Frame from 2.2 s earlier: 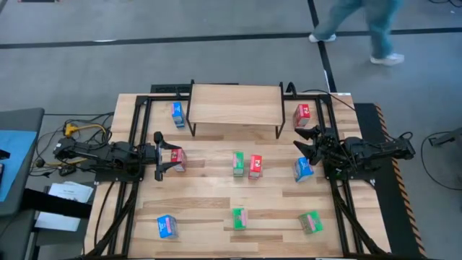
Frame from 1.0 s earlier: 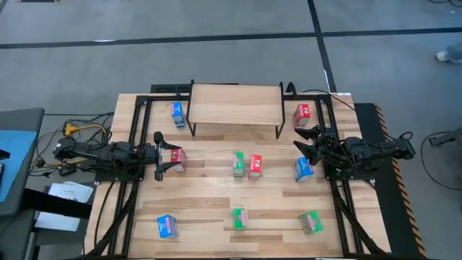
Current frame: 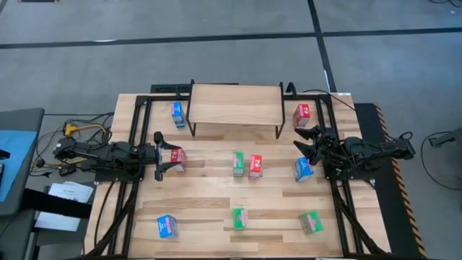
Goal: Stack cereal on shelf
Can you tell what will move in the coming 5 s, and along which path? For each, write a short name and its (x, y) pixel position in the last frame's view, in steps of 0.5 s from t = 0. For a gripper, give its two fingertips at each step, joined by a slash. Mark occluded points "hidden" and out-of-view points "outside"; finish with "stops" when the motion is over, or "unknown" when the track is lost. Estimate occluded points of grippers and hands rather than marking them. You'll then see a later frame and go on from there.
robot's right gripper: (293, 142)/(295, 130) (293, 142)/(295, 130) (293, 141)/(295, 129) (294, 140)/(295, 128) (296, 137)/(297, 126) (310, 127)/(309, 115) (306, 114)/(312, 102) (312, 98)/(325, 93) (313, 95)/(329, 92) (309, 91)/(326, 88) (304, 101)/(322, 101)

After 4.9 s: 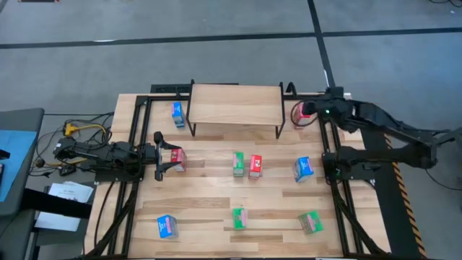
red cereal box: (302, 116) (302, 116) (302, 116) (302, 116) (302, 116) (302, 117) (302, 117) (303, 117) (304, 118) (303, 109) (300, 97)
robot's right gripper: (306, 99)/(323, 100) (297, 107)/(315, 107) (299, 111)/(316, 111) (299, 115)/(316, 114) (299, 117)/(312, 116) (299, 118)/(311, 117) (300, 118)/(310, 117) (300, 120)/(310, 118) (303, 120)/(313, 118) (305, 118)/(315, 116) (305, 101)/(315, 100)

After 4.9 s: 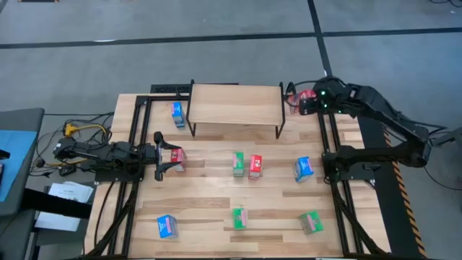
red cereal box: (302, 102) (294, 77) (278, 72) (273, 83) (269, 91) (268, 95) stops
robot's right gripper: (304, 105)/(314, 104) (297, 83)/(306, 79) (283, 80)/(290, 71) (276, 91)/(280, 80) (274, 97)/(277, 86) (273, 100)/(275, 90) (274, 99)/(277, 89) (275, 99)/(277, 89) (275, 100)/(277, 90) (275, 102)/(278, 91) (276, 102)/(280, 87)

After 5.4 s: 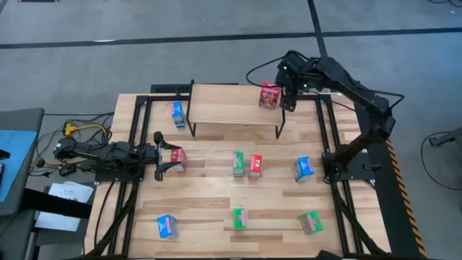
robot's right gripper: (282, 100)/(289, 84) (278, 117)/(284, 103) (274, 133)/(281, 120) (263, 130)/(271, 117) (260, 122)/(269, 110) (263, 116)/(273, 105) (262, 118)/(271, 107) (259, 122)/(268, 113) (264, 114)/(274, 109) (263, 112)/(273, 109) (258, 111)/(268, 105)

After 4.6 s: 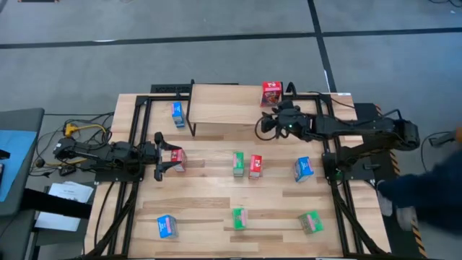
robot's right gripper: (261, 113)/(271, 110) (258, 111)/(269, 105) (265, 111)/(275, 108) (262, 112)/(273, 109) (262, 108)/(273, 105) (259, 109)/(270, 107) (255, 105)/(265, 103) (253, 103)/(264, 101) (253, 103)/(264, 101) (254, 105)/(265, 104) (257, 101)/(268, 100)

